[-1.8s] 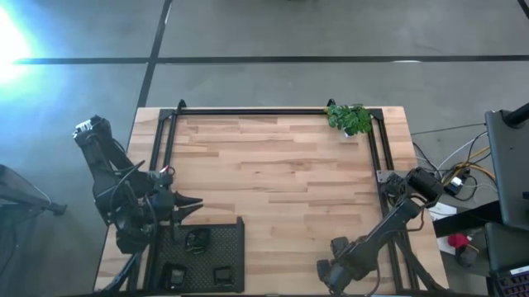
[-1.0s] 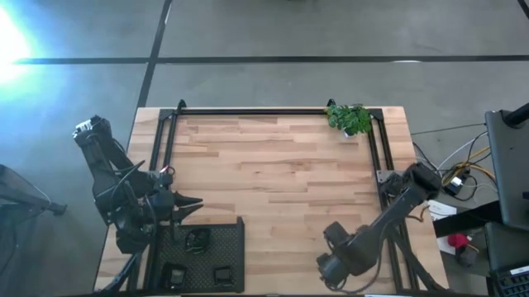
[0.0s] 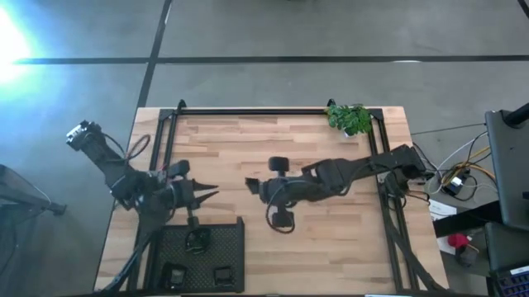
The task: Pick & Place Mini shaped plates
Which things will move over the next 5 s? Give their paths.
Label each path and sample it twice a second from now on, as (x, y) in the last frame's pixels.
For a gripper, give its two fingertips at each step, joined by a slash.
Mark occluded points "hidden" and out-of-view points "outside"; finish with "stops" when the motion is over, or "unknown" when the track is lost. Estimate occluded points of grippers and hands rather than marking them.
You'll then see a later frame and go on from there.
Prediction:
robot's left gripper: (217, 187)/(218, 190) (236, 191)/(236, 195) (249, 192)/(249, 196) (249, 195)/(248, 199) (248, 197)/(247, 200) (250, 199)/(249, 203) (249, 201)/(249, 201) (244, 200)/(244, 200) (220, 221)/(220, 221) (219, 264)/(219, 264) (227, 285)/(227, 285)
robot's right gripper: (262, 193)/(262, 193) (259, 196)/(259, 196) (260, 196)/(260, 196) (260, 196)/(260, 196) (260, 196)/(260, 196) (260, 196)/(260, 196) (259, 196)/(259, 195) (262, 200)/(259, 194) (273, 192)/(272, 185) (284, 183)/(283, 177) (287, 180)/(286, 175)

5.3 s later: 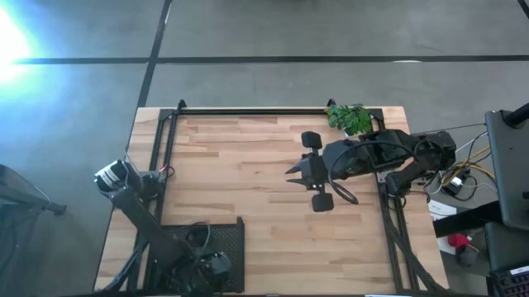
robot's left gripper: (225, 286)/(225, 286) (225, 282)/(225, 282) (224, 280)/(224, 280) (224, 279)/(224, 283) (220, 282)/(221, 286) outside (220, 294)/outside (219, 286)/(219, 290) (217, 280)/(218, 284) (218, 222)/(218, 223) (199, 190)/(199, 190)
robot's right gripper: (287, 180)/(287, 174) (287, 180)/(287, 175) (287, 180)/(287, 175) (287, 180)/(287, 175) (287, 180)/(286, 175) (287, 180)/(286, 175) (287, 180)/(286, 175) (287, 180)/(286, 175) (287, 179)/(287, 175) (298, 170)/(298, 170) (306, 168)/(306, 168)

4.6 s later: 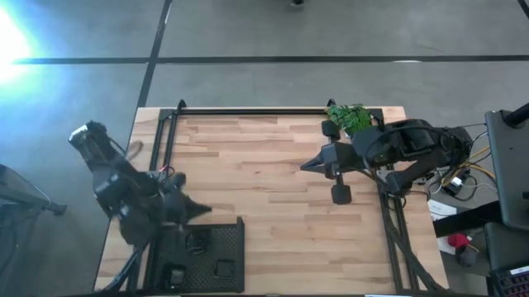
robot's left gripper: (214, 212)/(214, 212) (197, 189)/(197, 189) (188, 180)/(188, 180) (173, 167)/(173, 167) (171, 169)/(171, 169) (172, 169)/(172, 169) (182, 177)/(182, 177) (196, 189)/(196, 189) (201, 195)/(201, 195) stops
robot's right gripper: (301, 169)/(301, 169) (308, 172)/(308, 172) (325, 174)/(325, 174) (338, 172)/(338, 172) (351, 167)/(351, 167) (376, 158)/(376, 158) (358, 165)/(358, 165) (348, 169)/(348, 169) (343, 173)/(343, 173) stops

